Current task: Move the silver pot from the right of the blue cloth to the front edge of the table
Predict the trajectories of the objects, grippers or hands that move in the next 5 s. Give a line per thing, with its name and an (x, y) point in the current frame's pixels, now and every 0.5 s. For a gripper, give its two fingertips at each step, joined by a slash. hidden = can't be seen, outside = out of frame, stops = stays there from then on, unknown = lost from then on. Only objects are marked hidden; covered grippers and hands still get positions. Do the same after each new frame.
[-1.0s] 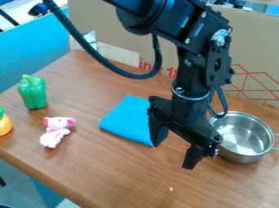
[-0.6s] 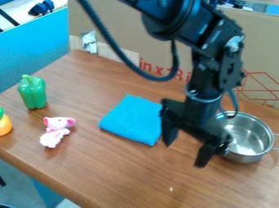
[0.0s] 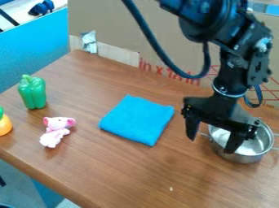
silver pot: (242, 137) (241, 137) (240, 135) (239, 135) (241, 136) (236, 147) (226, 162) (201, 187) (191, 187) (193, 184) (195, 183)
black robot gripper: (192, 140)/(228, 153) (196, 142)/(231, 151) (200, 143)/(235, 147) (203, 147)/(237, 147) (209, 156)/(233, 152) (203, 160)/(217, 158) (187, 164)/(197, 164) (157, 182)/(165, 186) (150, 184)/(158, 187) (153, 181)/(162, 183) (147, 173)/(166, 179)

